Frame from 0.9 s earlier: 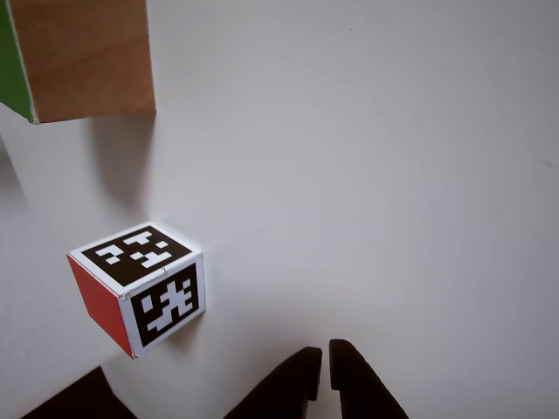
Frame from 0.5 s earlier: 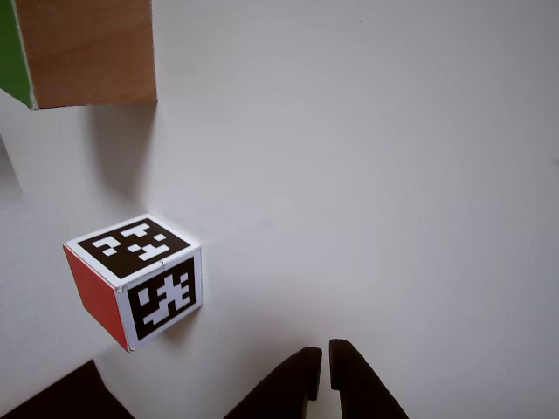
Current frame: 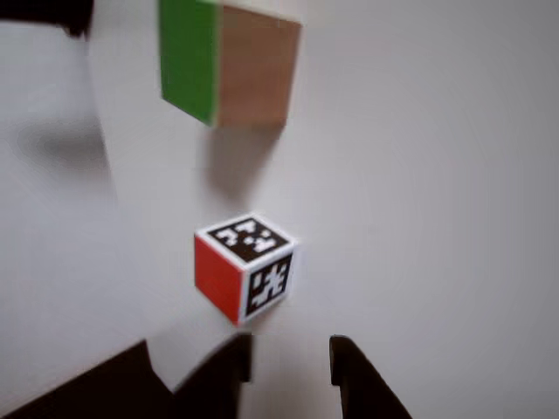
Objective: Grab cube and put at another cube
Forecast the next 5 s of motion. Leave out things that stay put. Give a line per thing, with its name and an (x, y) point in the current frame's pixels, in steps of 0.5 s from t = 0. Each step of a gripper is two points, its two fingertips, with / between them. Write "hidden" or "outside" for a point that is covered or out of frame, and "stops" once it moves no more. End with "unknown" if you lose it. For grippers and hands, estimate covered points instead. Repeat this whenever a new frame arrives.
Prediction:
wooden cube with green face: (229, 65) (217, 149) (217, 231) (228, 290) (229, 321) (234, 325) (240, 323) (244, 322) (242, 323) (237, 259) (242, 261)
black robot gripper: (246, 334)/(338, 337) (127, 350)/(338, 336) (56, 359)/(338, 336) (74, 356)/(338, 336) (118, 350)/(338, 336) (133, 348)/(339, 336) (142, 346)/(340, 336) (148, 344)/(340, 336) (146, 344)/(339, 336) (93, 351)/(338, 336) (207, 348)/(337, 338)

